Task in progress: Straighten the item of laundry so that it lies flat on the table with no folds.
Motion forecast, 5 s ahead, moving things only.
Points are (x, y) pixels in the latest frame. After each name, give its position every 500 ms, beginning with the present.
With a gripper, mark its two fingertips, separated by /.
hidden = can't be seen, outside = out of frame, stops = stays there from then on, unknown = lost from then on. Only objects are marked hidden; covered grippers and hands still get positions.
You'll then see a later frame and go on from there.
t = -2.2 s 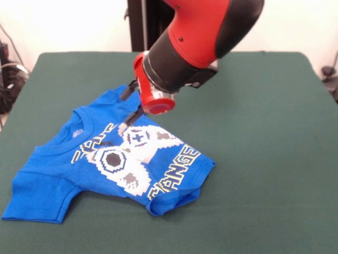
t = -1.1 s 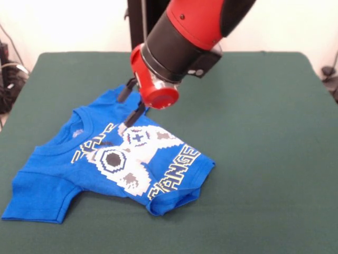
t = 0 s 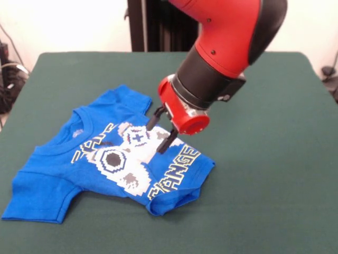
blue printed T-shirt: (111, 160) (111, 160) (111, 160) (112, 161) (114, 164) (119, 166) (129, 170) (137, 171) stops
gripper: (155, 147)/(147, 131) (165, 170)/(155, 154) (191, 194)/(178, 178) (205, 215)/(191, 199) (208, 225)/(193, 207) (215, 226)/(200, 208) (236, 225)/(222, 208) (259, 203)/(246, 186) (266, 198)/(253, 181) (256, 194)/(242, 177) (255, 194)/(241, 177)

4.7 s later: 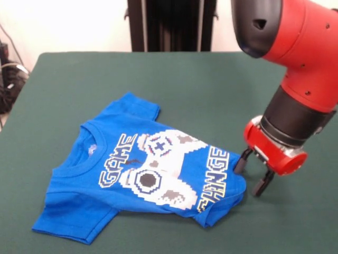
gripper: (253, 194)/(239, 177) (256, 192)/(244, 175) (261, 184)/(249, 167) (269, 176)/(256, 160) (267, 174)/(255, 158) (258, 178)/(246, 162) (258, 179)/(245, 163) (257, 181)/(244, 164) (256, 183)/(242, 166) (256, 186)/(240, 169) (254, 190)/(238, 174)

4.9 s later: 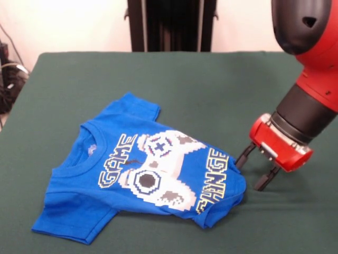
blue printed T-shirt: (137, 172) (136, 173) (135, 173) (127, 174) (122, 175) stops
gripper: (254, 190)/(238, 173) (252, 193)/(236, 177) (247, 201)/(230, 184) (230, 216)/(211, 199) (205, 232)/(185, 215) (190, 233)/(174, 215) (179, 228)/(164, 210) (196, 225)/(178, 209) (196, 221)/(176, 205) (221, 222)/(198, 206) (222, 206)/(205, 190)

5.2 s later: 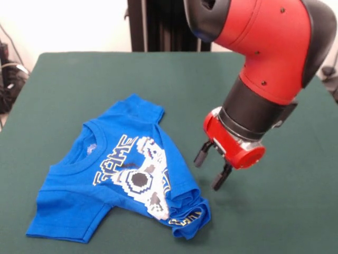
gripper: (213, 191)/(200, 174) (207, 189)/(196, 172) (209, 196)/(197, 178) (220, 202)/(206, 185) (227, 204)/(211, 187) (209, 227)/(192, 207) (189, 225)/(174, 205) (187, 221)/(172, 201) (186, 204)/(174, 184) (183, 175)/(174, 154) (190, 181)/(181, 160)

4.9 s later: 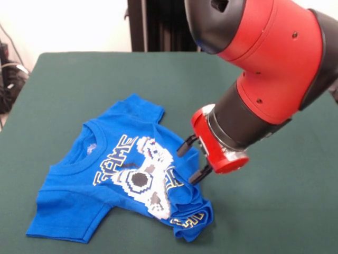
gripper: (188, 180)/(180, 159) (196, 183)/(187, 162) (209, 200)/(197, 179) (218, 213)/(204, 193) (227, 215)/(213, 195) (234, 208)/(220, 189) (223, 210)/(208, 192) (220, 220)/(202, 203) (215, 219)/(198, 202) (212, 215)/(197, 199) (226, 207)/(210, 192)

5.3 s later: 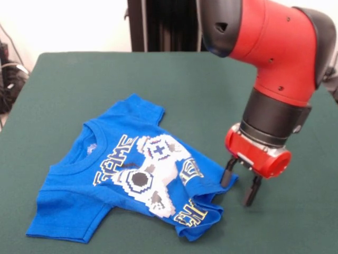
blue printed T-shirt: (130, 174) (132, 174) (132, 174) (134, 174) (142, 174) (147, 174) (148, 173) stops
gripper: (244, 204)/(227, 190) (248, 205)/(232, 191) (243, 206)/(231, 191) (249, 203)/(239, 187) (268, 189)/(257, 174) (274, 181)/(263, 167) (277, 177)/(265, 162) (281, 135)/(270, 120) (282, 121)/(270, 105) (271, 132)/(258, 116) (245, 155)/(229, 137)

